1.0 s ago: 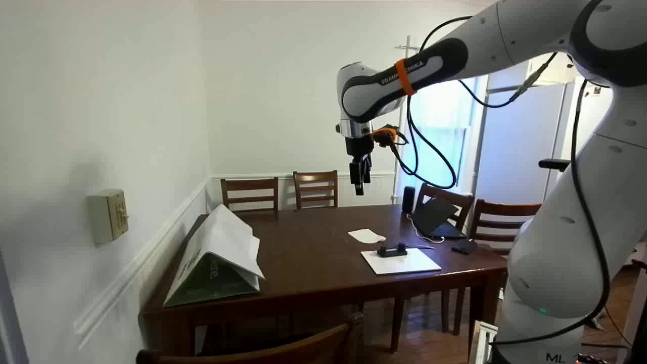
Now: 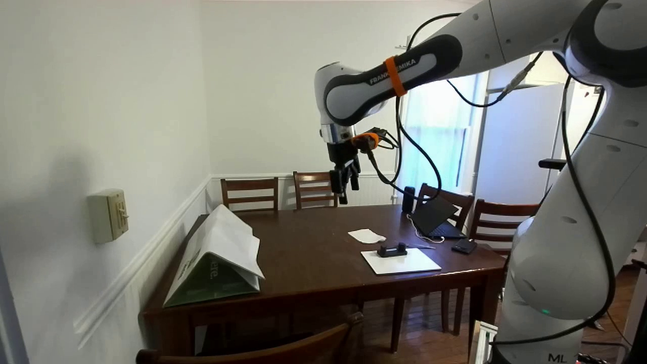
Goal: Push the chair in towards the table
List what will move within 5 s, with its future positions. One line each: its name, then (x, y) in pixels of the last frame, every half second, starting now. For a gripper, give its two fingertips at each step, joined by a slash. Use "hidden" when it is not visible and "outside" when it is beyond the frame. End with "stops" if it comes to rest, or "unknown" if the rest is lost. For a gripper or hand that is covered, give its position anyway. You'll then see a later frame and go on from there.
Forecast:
gripper: (356, 189)/(345, 202) (335, 221)/(308, 235) (320, 262)/(279, 286) (320, 266)/(278, 291) (293, 292)/(244, 311) (309, 350)/outside outside outside outside outside outside

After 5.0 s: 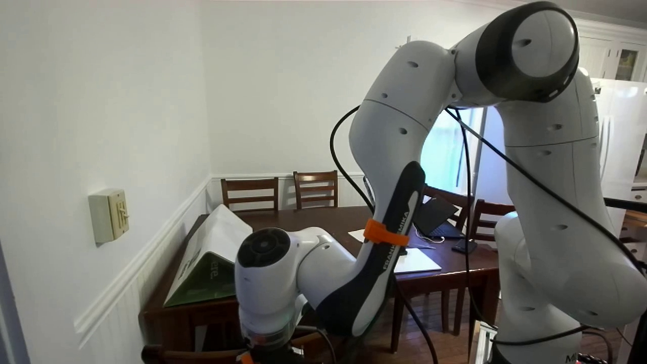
dark wooden chair: (269, 346) (265, 343) (263, 337) (264, 328) (267, 320) stops
gripper: outside outside (277, 347)/(275, 347) (282, 322)/(280, 321) (288, 297)/(287, 296) (288, 283)/(287, 282) (285, 282)/(284, 282) (275, 281)/(275, 280) (274, 280)/(274, 280) (278, 279)/(277, 279) (290, 269)/(272, 267)

